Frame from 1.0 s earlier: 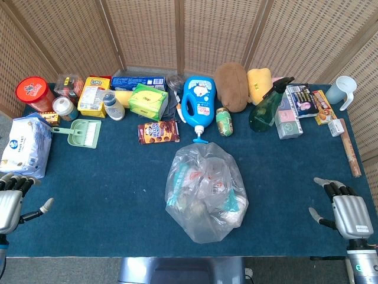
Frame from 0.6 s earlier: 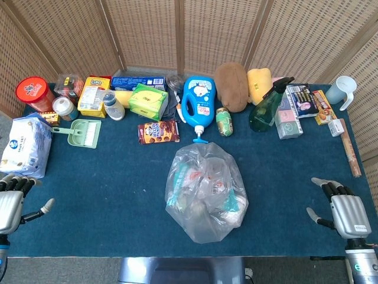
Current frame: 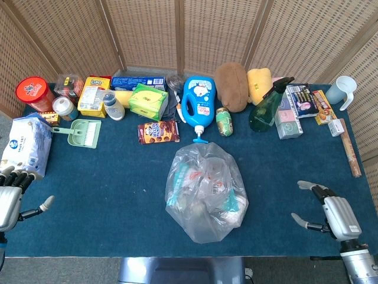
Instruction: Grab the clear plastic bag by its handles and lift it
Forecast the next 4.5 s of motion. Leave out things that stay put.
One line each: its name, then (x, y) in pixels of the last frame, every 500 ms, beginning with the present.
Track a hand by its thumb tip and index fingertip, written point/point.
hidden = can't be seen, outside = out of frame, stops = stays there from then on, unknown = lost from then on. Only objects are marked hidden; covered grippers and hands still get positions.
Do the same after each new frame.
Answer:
clear plastic bag with items: (206, 192) (206, 192) (206, 192) (206, 192) (205, 192) (205, 192) (205, 193) (204, 190) (206, 185) (213, 178)
left robot hand: (53, 197)/(41, 177) (58, 192)/(47, 173) (59, 187)/(49, 167) (63, 187)/(54, 166) (65, 185)/(56, 165) (67, 184)/(58, 164) (65, 184)/(56, 165) (64, 185)/(55, 166) (63, 186)/(54, 168) (62, 189)/(52, 170)
right robot hand: (292, 214)/(298, 182) (271, 212)/(269, 185) (249, 210)/(245, 185) (233, 205)/(230, 184) (219, 198)/(214, 180) (211, 195)/(203, 179) (210, 178)/(194, 177) (213, 160)/(194, 169) (218, 147)/(206, 154) (226, 134)/(219, 138)

